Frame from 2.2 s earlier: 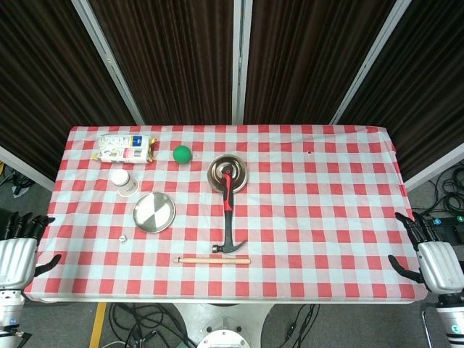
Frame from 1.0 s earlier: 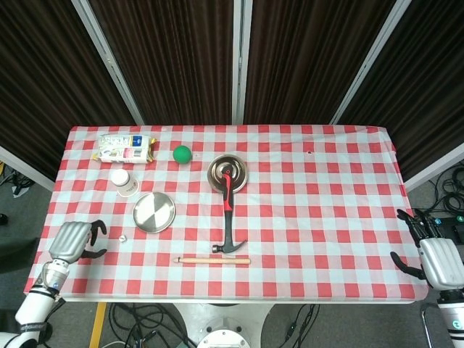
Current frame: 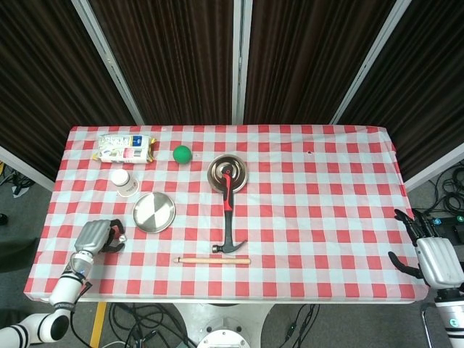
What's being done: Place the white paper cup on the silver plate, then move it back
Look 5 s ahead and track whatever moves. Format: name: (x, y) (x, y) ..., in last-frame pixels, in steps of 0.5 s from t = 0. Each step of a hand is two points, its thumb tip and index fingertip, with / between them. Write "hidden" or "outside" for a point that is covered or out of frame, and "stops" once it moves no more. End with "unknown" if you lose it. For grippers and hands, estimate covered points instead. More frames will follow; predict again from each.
white paper cup: (124, 183) (124, 183) (124, 183) (124, 183) (124, 183) (124, 183) (125, 183) (131, 182) (146, 200) (153, 209) (154, 211)
small white die: (123, 238) (124, 235) (141, 220) (148, 209) (150, 206) (150, 206) (150, 206) (150, 206) hidden hidden hidden
left robot hand: (123, 244)/(123, 233) (126, 239)/(125, 231) (141, 224)/(141, 216) (140, 218)/(140, 197) (116, 206)/(111, 183) (117, 195)/(106, 170) (125, 189)/(116, 170) (132, 188)/(124, 169) (147, 207)/(143, 187) (154, 215)/(151, 195) (154, 217)/(153, 197)
right robot hand: (389, 252)/(395, 210) (389, 252)/(395, 210) (392, 253)/(398, 210) (395, 252)/(402, 209) (401, 249)/(409, 206) (402, 249)/(411, 206) (400, 249)/(409, 206) (398, 249)/(406, 206) (397, 251)/(405, 208) stops

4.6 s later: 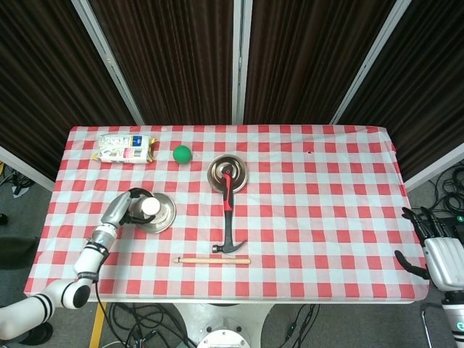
left robot hand: (154, 216)/(152, 196) (154, 218)/(153, 197) (153, 217)/(151, 197) (149, 213)/(146, 192) (148, 212)/(146, 192) (149, 212)/(146, 192) (147, 211)/(143, 192) (145, 212)/(142, 192) (148, 216)/(145, 196) (148, 215)/(145, 196) (146, 212)/(143, 192)

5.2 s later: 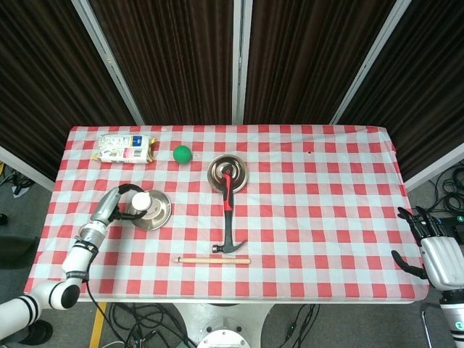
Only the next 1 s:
white paper cup: (146, 205) (112, 189) (112, 188)
left robot hand: (146, 212)/(143, 191) (115, 194)/(107, 175) (102, 194)/(88, 163)

